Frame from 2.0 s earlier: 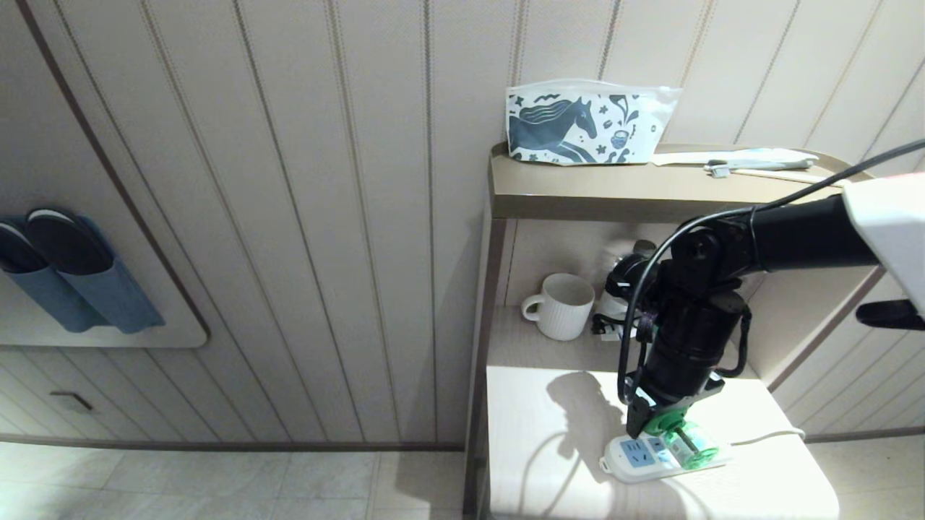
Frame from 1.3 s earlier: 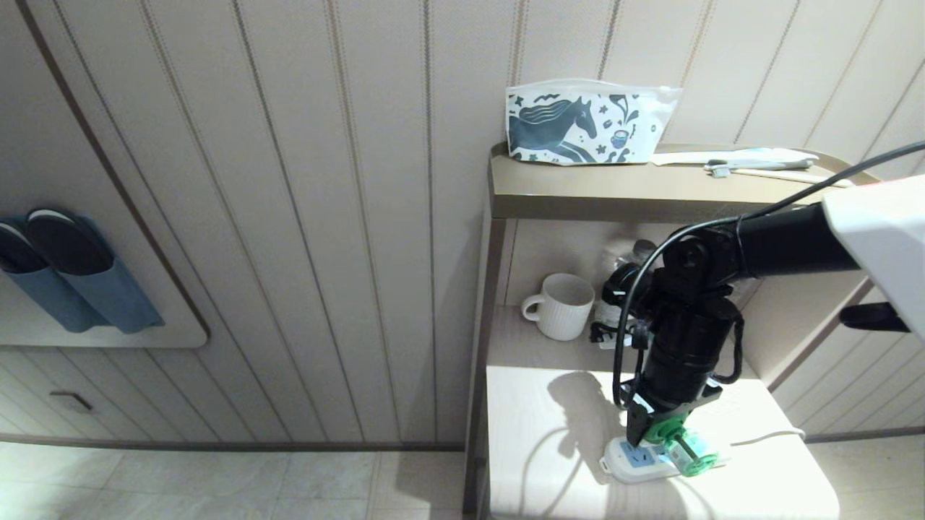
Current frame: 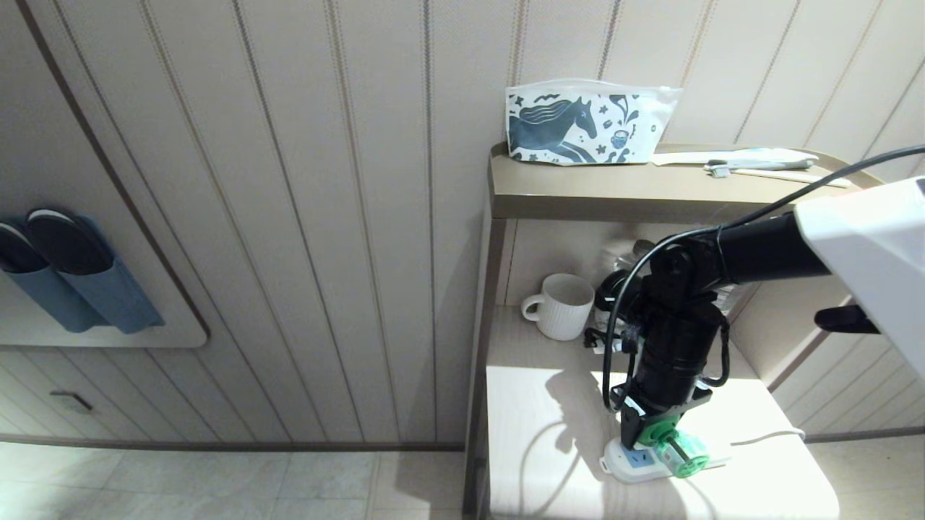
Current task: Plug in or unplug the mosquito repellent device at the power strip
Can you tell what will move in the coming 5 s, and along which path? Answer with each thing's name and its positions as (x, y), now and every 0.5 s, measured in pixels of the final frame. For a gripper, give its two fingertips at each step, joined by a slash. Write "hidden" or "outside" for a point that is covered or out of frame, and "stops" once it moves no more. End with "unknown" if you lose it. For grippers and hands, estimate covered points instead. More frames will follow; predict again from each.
green mosquito repellent device: (668, 446) (662, 442) (662, 443) (660, 442) (656, 440) (655, 434) (658, 426) (663, 429) (661, 430) (658, 432) (653, 429)
robot's right gripper: (629, 448)/(661, 434) (623, 445)/(655, 430) (623, 448)/(654, 433) (618, 445)/(650, 430) (614, 441)/(645, 427) (610, 431)/(642, 419) (616, 421)/(650, 410) (619, 425)/(652, 414) (617, 428)/(651, 417) (616, 429)/(650, 418) (610, 425)/(643, 414)

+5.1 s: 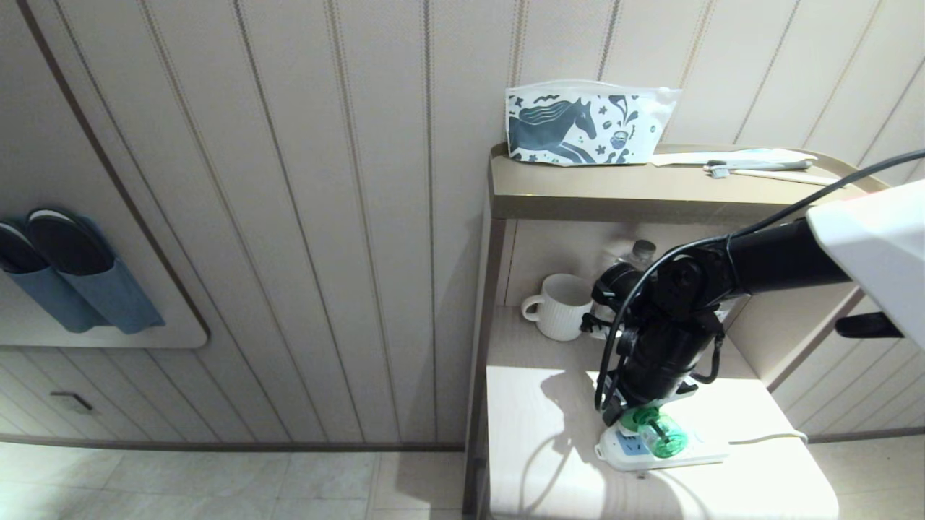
robot's right gripper: (610, 426)/(643, 415) (604, 412)/(638, 403) (606, 413)/(640, 404) (607, 418)/(642, 410) (610, 425)/(647, 417) (611, 428)/(647, 420) (612, 432)/(649, 425) (613, 432)/(650, 426) (615, 439)/(652, 433) (613, 438)/(650, 432) (602, 433)/(657, 424)

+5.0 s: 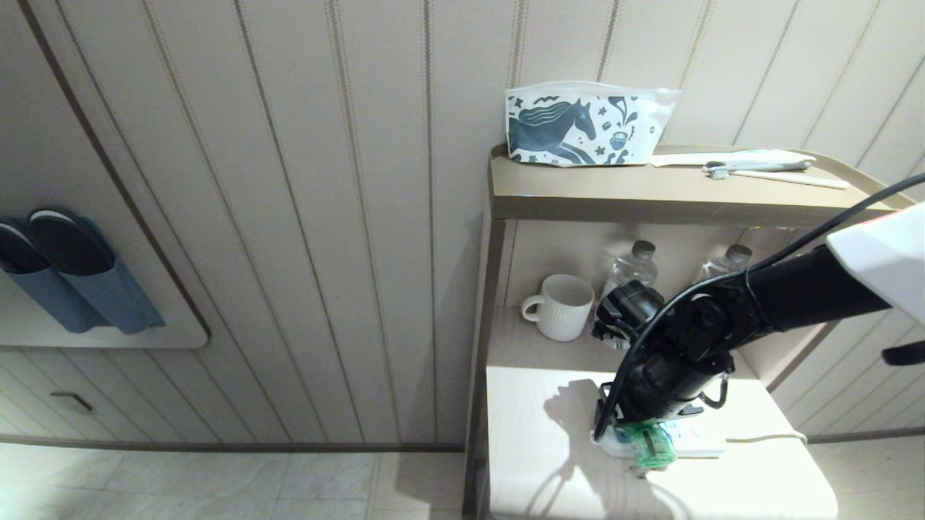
robot's right gripper: (602, 433)/(657, 424) (592, 403)/(655, 394) (598, 386)/(668, 376) (647, 359)/(688, 353) (711, 326)/(714, 325) (777, 270)/(780, 270) outside outside outside outside outside

